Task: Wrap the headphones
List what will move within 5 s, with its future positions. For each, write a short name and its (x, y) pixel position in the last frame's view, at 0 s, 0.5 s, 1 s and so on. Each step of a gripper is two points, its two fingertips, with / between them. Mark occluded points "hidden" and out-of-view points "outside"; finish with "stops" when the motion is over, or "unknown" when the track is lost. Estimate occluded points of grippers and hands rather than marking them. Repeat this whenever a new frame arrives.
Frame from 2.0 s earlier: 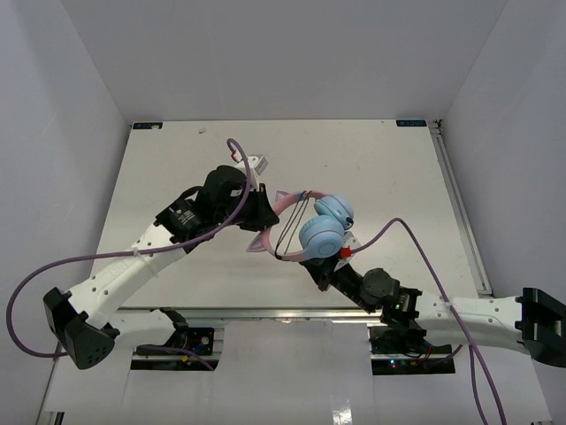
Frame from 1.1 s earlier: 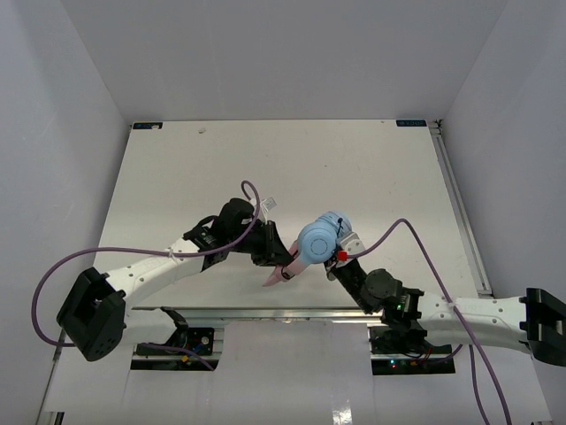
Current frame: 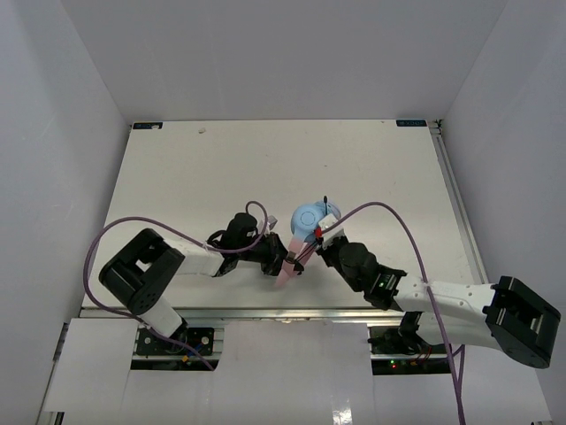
pink and blue cat-ear headphones with black cable: (305, 236) (299, 230) (292, 224) (289, 232) (302, 226) (310, 228) stops
robot's left gripper: (302, 273)/(303, 271) (308, 268)/(309, 266) (304, 266)/(305, 260) (295, 268)/(297, 257) (276, 265)/(279, 255) (246, 246)/(255, 237) (255, 235)/(267, 230) (271, 225)/(281, 222) (282, 225)/(292, 223) (285, 231)/(295, 229) (289, 231)/(292, 231)
robot's right gripper: (320, 234)/(320, 234) (317, 227)/(317, 227) (305, 224)/(305, 224) (304, 227)/(304, 227) (313, 218)/(313, 218) (320, 217)/(320, 217) stops

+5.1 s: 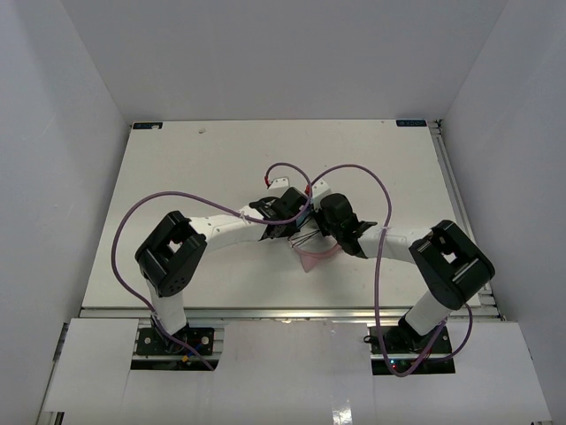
pink and blue cat-ear headphones with black cable: (310, 229) (304, 228) (299, 228) (296, 228) (293, 229) (290, 229) (288, 228) (286, 227) (284, 227) (282, 227) (277, 225)
robot's left gripper: (287, 229)/(287, 229) (278, 222)/(278, 222) (270, 225)/(270, 225) (268, 222)/(268, 222) (265, 224)/(266, 224) (260, 224)/(260, 224) (257, 223)/(258, 223) (255, 219)/(255, 219) (254, 222)/(255, 222) (251, 221)/(251, 221) (243, 221)/(244, 221)

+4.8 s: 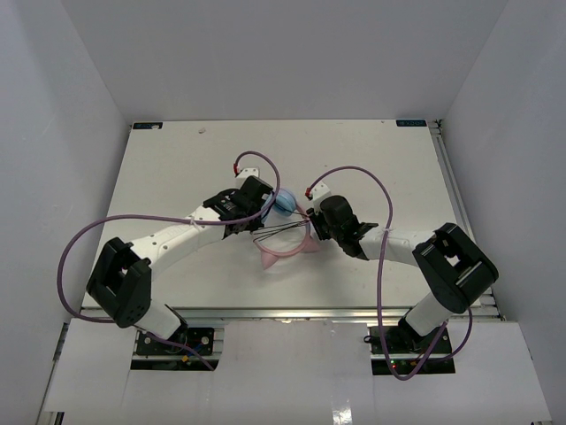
pink and blue cat-ear headphones with black cable: (280, 226) (273, 225) (273, 223) (251, 200) (232, 188) (214, 190) (201, 187) (197, 193) stops
robot's left gripper: (250, 221)/(250, 221) (241, 220)/(242, 220) (243, 218)/(243, 218) (232, 208)/(232, 208) (205, 197)/(205, 197) (185, 200)/(186, 200) (174, 200)/(175, 200) (173, 209)/(173, 208) (165, 213)/(177, 201) (161, 192)/(179, 170) (257, 202)/(282, 200)
robot's right gripper: (317, 224)/(325, 219) (325, 226)/(334, 221) (330, 218)/(337, 215) (333, 223)/(340, 220) (333, 225)/(341, 222) (333, 226)/(341, 223) (333, 228)/(341, 224) (333, 227)/(341, 224) (333, 227)/(341, 224) (326, 231)/(335, 227) (311, 213)/(335, 202)

